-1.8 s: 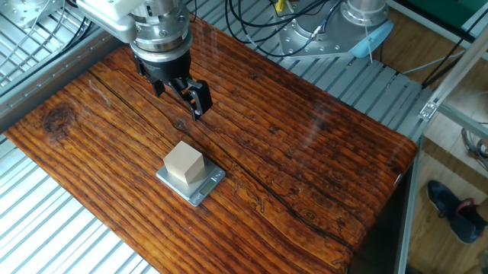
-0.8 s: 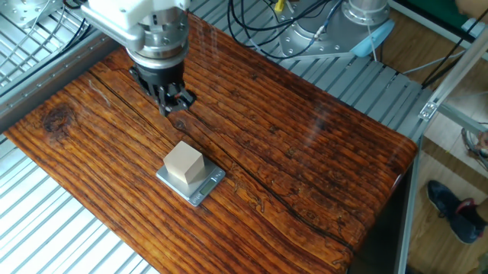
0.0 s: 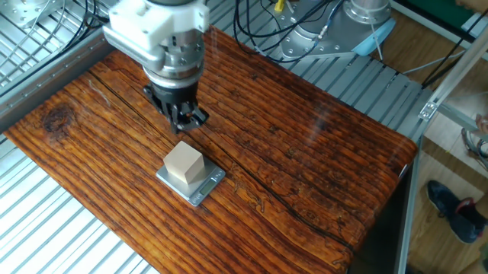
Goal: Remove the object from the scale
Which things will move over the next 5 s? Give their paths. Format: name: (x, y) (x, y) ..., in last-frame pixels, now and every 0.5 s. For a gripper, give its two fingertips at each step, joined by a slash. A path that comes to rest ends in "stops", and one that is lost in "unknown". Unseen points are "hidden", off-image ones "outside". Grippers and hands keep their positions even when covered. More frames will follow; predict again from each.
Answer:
gripper: (177, 128)/(176, 128) (178, 138)/(178, 137) (181, 134)/(181, 133) (196, 127)/(193, 124) (207, 145)/(182, 130) (197, 158)/(166, 143) (200, 155)/(165, 137) (198, 159)/(166, 139) (198, 161)/(169, 141) (195, 166)/(168, 144) (195, 168)/(169, 147)

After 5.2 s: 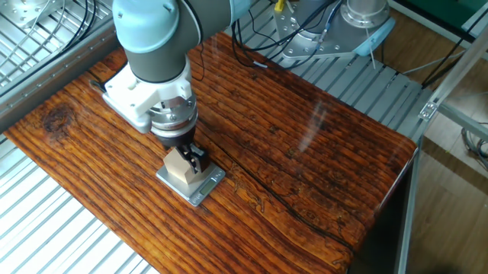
wooden cube: (184, 162) (184, 162) (184, 162) (184, 162) (183, 163) (183, 164) (177, 154) (164, 138) (148, 118) (146, 123) (146, 128)
gripper: (196, 168)/(170, 147) (197, 168)/(173, 148) (197, 166)/(173, 148) (197, 167)/(174, 150) (194, 170)/(174, 154) (191, 170)/(175, 158) (187, 160)/(172, 150) (171, 140)/(156, 131) (156, 121)/(141, 113) (153, 124)/(136, 115) (157, 132)/(138, 123)

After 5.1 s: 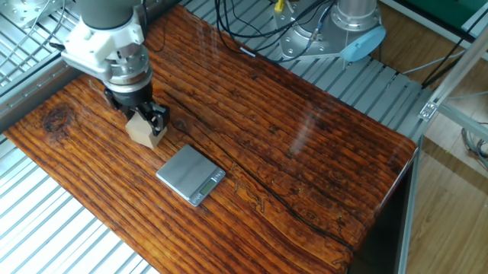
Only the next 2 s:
gripper: (156, 132)/(136, 123) (158, 137)/(132, 126) (161, 135)/(131, 125) (157, 130)/(124, 120) (139, 136)/(138, 136)

